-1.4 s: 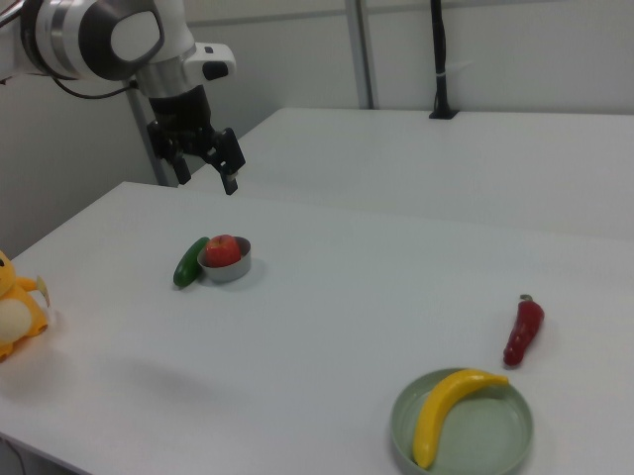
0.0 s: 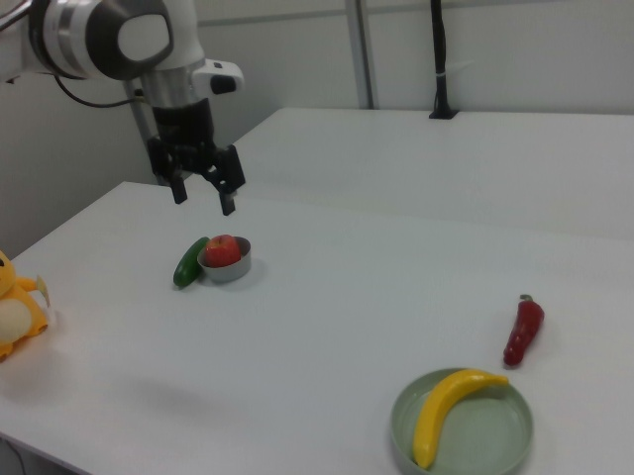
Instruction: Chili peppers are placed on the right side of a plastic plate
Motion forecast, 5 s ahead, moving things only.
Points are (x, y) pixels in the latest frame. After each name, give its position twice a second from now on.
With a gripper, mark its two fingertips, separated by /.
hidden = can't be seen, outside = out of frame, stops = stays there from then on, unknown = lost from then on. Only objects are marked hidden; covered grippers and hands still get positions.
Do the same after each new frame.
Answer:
red chili pepper: (524, 332) (524, 332) (524, 332) (524, 332) (524, 332) (524, 331) (523, 330) (518, 319) (511, 300) (511, 299) (540, 362)
gripper: (228, 212)/(185, 202) (338, 210)/(286, 204) (448, 223)/(395, 221) (503, 266)/(452, 263) (524, 303)/(475, 299) (534, 314)/(487, 309) (539, 328)/(505, 325) (536, 322)/(517, 320) (533, 293)/(514, 291) (524, 287)/(502, 286) (567, 343)/(540, 342)

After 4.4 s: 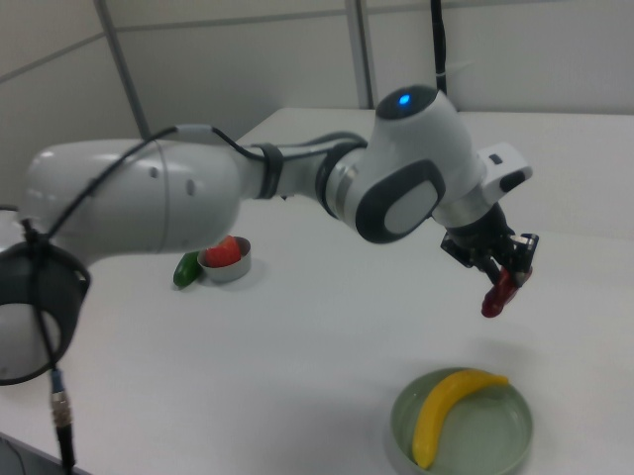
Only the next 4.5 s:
red chili pepper: (505, 285) (534, 348) (559, 407) (559, 434) (560, 459) (571, 461) (564, 460) stops
gripper: (521, 282)/(500, 281) (558, 327)/(532, 326) (582, 405)/(553, 406) (586, 438)/(558, 438) (583, 461)/(547, 457) (593, 438)/(522, 426) (496, 287)/(435, 273) (335, 201)/(293, 179) (230, 178)/(192, 160) (223, 187)/(178, 177)

